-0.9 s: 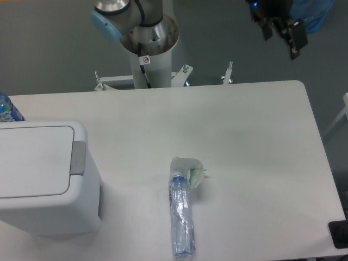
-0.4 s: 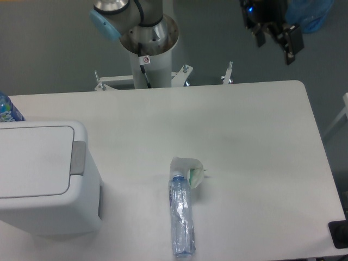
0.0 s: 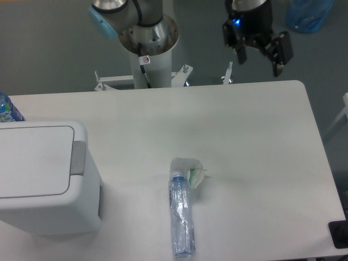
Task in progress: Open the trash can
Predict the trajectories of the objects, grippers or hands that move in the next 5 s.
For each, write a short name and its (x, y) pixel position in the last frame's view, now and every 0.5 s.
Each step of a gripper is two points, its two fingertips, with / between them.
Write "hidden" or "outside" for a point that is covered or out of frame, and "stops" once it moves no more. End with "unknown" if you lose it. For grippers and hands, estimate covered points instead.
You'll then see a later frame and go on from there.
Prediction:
gripper: (276, 74)/(243, 64) (261, 95)/(221, 91) (253, 125)/(208, 130) (224, 141)/(180, 149) (183, 157)/(139, 166) (152, 162)/(108, 166) (135, 160)/(93, 163) (129, 161)/(86, 162) (128, 160)/(85, 162) stops

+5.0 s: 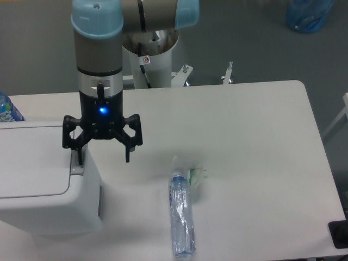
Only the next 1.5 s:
gripper: (126, 161)/(83, 163) (126, 162)/(84, 164) (142, 157)/(96, 161) (210, 130)/(163, 137)

